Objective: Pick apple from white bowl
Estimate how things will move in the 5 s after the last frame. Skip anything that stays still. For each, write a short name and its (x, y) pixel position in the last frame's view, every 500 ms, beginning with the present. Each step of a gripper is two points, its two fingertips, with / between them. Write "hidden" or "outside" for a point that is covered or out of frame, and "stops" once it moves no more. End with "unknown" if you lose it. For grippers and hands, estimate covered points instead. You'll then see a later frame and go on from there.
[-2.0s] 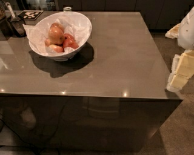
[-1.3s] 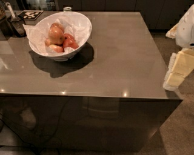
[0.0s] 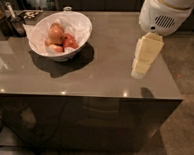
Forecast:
robot gripper with yellow fingers: (137, 76)/(140, 23) (117, 68)/(124, 18) (105, 61)/(113, 13) (92, 55)/(102, 10) (75, 45)/(89, 7) (66, 41)/(82, 7) (57, 36)/(76, 7) (55, 35)/(75, 8) (49, 35)/(72, 12) (48, 34)/(72, 13) (48, 37)/(73, 19)

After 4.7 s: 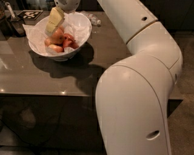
large red-yellow apple: (56, 36) (56, 36) (56, 36) (56, 36) (56, 36) (56, 36) (56, 36) (55, 36) (52, 36) (50, 37) (49, 38)
robot gripper with yellow fingers: (48, 34)/(72, 13) (48, 39)/(73, 21) (48, 42)/(74, 27) (46, 44)/(73, 29) (45, 45)/(72, 29) (51, 44)/(67, 34) (54, 44)/(64, 35) (54, 44)/(62, 34) (50, 42)/(58, 33) (47, 40)/(55, 32) (47, 41)/(54, 32)

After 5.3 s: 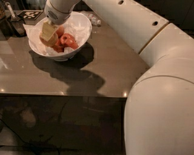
large red-yellow apple: (49, 38) (43, 41) (40, 43) stops
robot gripper with yellow fingers: (47, 41)/(54, 32) (47, 40)/(51, 35) (42, 42)/(56, 31) (36, 46)/(60, 27) (31, 47)/(55, 27) (33, 47)/(54, 29) (33, 49)/(54, 31) (35, 49)/(51, 33) (38, 48)/(48, 36) (39, 46)/(46, 38) (37, 44)/(43, 36)

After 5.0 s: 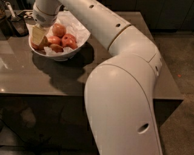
robot gripper with yellow fingers: (37, 44)/(43, 36) (36, 33)/(39, 31) (35, 31)/(37, 28) (34, 32)/(38, 27) (30, 36)/(40, 24) (22, 42)/(44, 16) (22, 42)/(42, 17) (26, 43)/(46, 19) (30, 45)/(48, 22) (31, 46)/(49, 24) (31, 48)/(51, 26)

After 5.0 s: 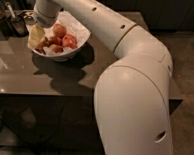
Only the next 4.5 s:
large red-yellow apple: (40, 42) (40, 42) (40, 42) (40, 42) (41, 42) (41, 42) (42, 41) (41, 40) (39, 35) (37, 26)
robot gripper with yellow fingers: (31, 48)/(51, 26) (33, 47)/(49, 27) (32, 48)/(50, 27) (32, 50)/(50, 29) (34, 50)/(49, 31) (36, 49)/(47, 34) (37, 48)/(46, 34) (36, 47)/(45, 33) (32, 41)/(42, 29) (29, 32)/(41, 20)

